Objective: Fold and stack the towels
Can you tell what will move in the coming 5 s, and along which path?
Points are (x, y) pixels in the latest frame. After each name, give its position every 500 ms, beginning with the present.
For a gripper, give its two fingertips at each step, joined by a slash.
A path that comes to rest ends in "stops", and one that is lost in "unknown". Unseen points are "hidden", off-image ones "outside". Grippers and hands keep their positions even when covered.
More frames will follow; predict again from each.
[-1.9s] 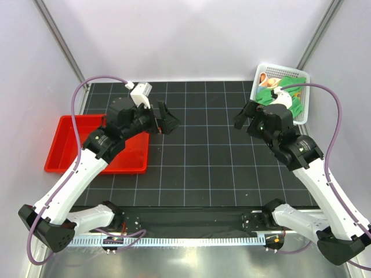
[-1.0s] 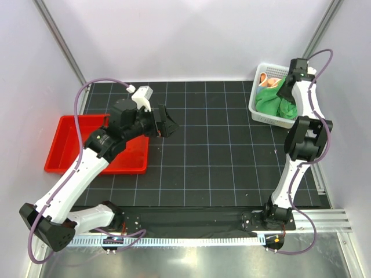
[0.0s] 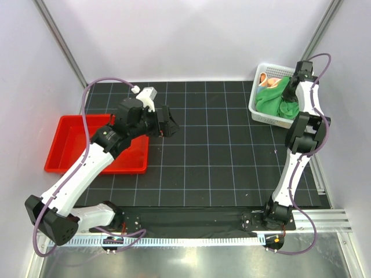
green towel: (280, 98) (285, 84) (254, 113) (225, 155) (213, 173) (213, 173) (213, 173) (212, 172) (210, 170) (212, 120) (215, 94)
robot's left gripper: (159, 126)/(178, 126) (162, 127)/(180, 128) (151, 111)/(168, 110) (155, 143)/(171, 141) (179, 165)/(191, 166) (189, 186)/(200, 189) (193, 188)/(194, 188) (192, 186)/(192, 186) (188, 182)/(188, 182) (174, 98)/(174, 98) (173, 58)/(173, 58)
robot's right gripper: (284, 99)/(284, 99) (298, 66)/(298, 66) (234, 86)/(234, 86) (203, 145)/(211, 148) (224, 170)/(232, 173) (225, 193)/(233, 196) (225, 200)/(234, 204) (223, 199)/(226, 201) (228, 193)/(228, 193) (236, 98)/(236, 98) (249, 53)/(249, 53)

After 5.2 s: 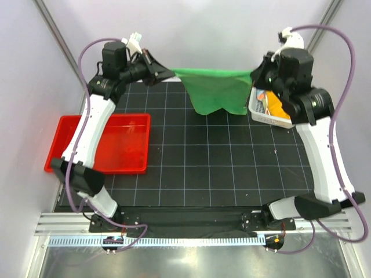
green towel: (216, 90) (208, 131) (216, 149) (199, 133) (195, 127) (195, 132) (195, 141) (195, 144) (195, 147) stops
robot's left gripper: (173, 73)/(173, 73) (174, 101)/(174, 101) (171, 89)/(171, 89) (175, 79)/(175, 79) (175, 79)/(175, 79) (171, 98)/(171, 98) (169, 129)/(169, 129) (166, 151)/(166, 151) (165, 164)/(165, 164) (164, 168)/(165, 168) (162, 171)/(166, 170)
robot's right gripper: (251, 73)/(251, 73) (261, 104)/(261, 104) (255, 86)/(255, 86) (220, 85)/(220, 85) (221, 76)/(221, 76) (224, 93)/(224, 93) (225, 127)/(225, 127) (225, 150)/(225, 150) (223, 159)/(223, 159) (223, 161)/(228, 162) (223, 169)/(227, 171)

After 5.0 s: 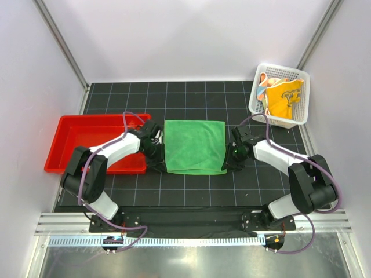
robot's right gripper: (222, 169)/(227, 171) (227, 169)/(230, 170) (222, 165)/(225, 166) (221, 166)/(225, 167) (222, 166)/(222, 166) (229, 166)/(229, 166) (225, 168)/(228, 169) (225, 173)/(228, 174) (227, 173)/(227, 173) (229, 173)/(229, 174) (225, 169)/(226, 169)

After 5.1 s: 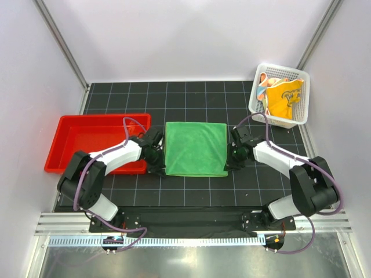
robot's left gripper: (165, 176)/(165, 176) (165, 182)/(165, 182) (163, 183)/(168, 182) (172, 167)/(176, 167) (167, 181)/(172, 180) (169, 113)/(178, 115) (168, 121)/(174, 125) (169, 128)/(174, 132) (167, 128)/(172, 132) (166, 129)/(171, 133) (163, 127)/(169, 132)
robot's right gripper: (224, 169)/(225, 170) (229, 175)/(230, 175) (232, 175)/(234, 176) (223, 168)/(225, 169) (227, 176)/(230, 177) (218, 121)/(227, 120) (219, 123)/(225, 121) (220, 127)/(225, 125) (220, 129)/(225, 127) (219, 129)/(223, 127) (221, 128)/(221, 128)

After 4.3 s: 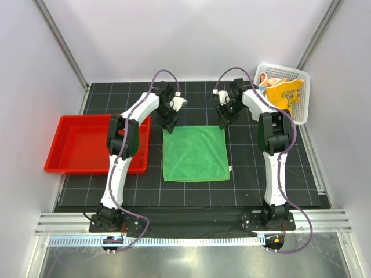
green towel: (195, 154) (195, 154) (194, 153) (194, 153) (194, 151) (194, 148) (194, 141) (200, 102) (208, 134) (203, 147) (198, 145)
robot's left gripper: (166, 130)/(172, 133) (164, 128)/(170, 133) (162, 125)/(168, 130) (162, 122)/(167, 126) (163, 127)/(167, 129) (166, 128)/(166, 128) (166, 111)/(166, 111) (160, 90)/(160, 90) (164, 118)/(164, 118) (176, 130)/(176, 130) (170, 109)/(170, 109)
robot's right gripper: (219, 128)/(223, 126) (220, 128)/(221, 128) (221, 129)/(221, 128) (221, 128)/(221, 128) (220, 129)/(222, 128) (221, 127)/(221, 127) (225, 115)/(226, 114) (235, 85)/(236, 85) (249, 114)/(249, 114) (229, 134)/(230, 134) (228, 115)/(229, 114)

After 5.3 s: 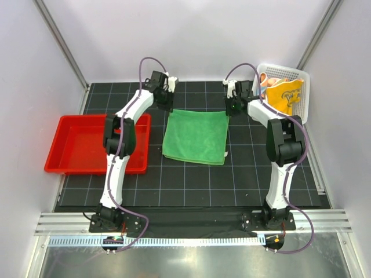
green towel: (196, 137) (196, 136) (196, 136) (196, 139) (196, 145) (196, 148) (196, 150) (195, 151) stops
robot's left gripper: (172, 112)/(172, 112) (171, 111)/(171, 111) (169, 112)/(169, 112) (167, 117)/(167, 117) (165, 127)/(165, 127) (166, 140)/(166, 140) (165, 149)/(165, 149) (162, 145)/(162, 145) (156, 137)/(162, 139) (169, 144)/(175, 145) (171, 160)/(177, 161)
robot's right gripper: (227, 113)/(227, 113) (228, 112)/(229, 112) (229, 114)/(230, 114) (229, 121)/(230, 121) (226, 133)/(226, 133) (228, 147)/(228, 147) (229, 159)/(229, 159) (225, 164)/(226, 164) (223, 165)/(227, 166) (219, 162)/(224, 164) (232, 156)/(236, 158)

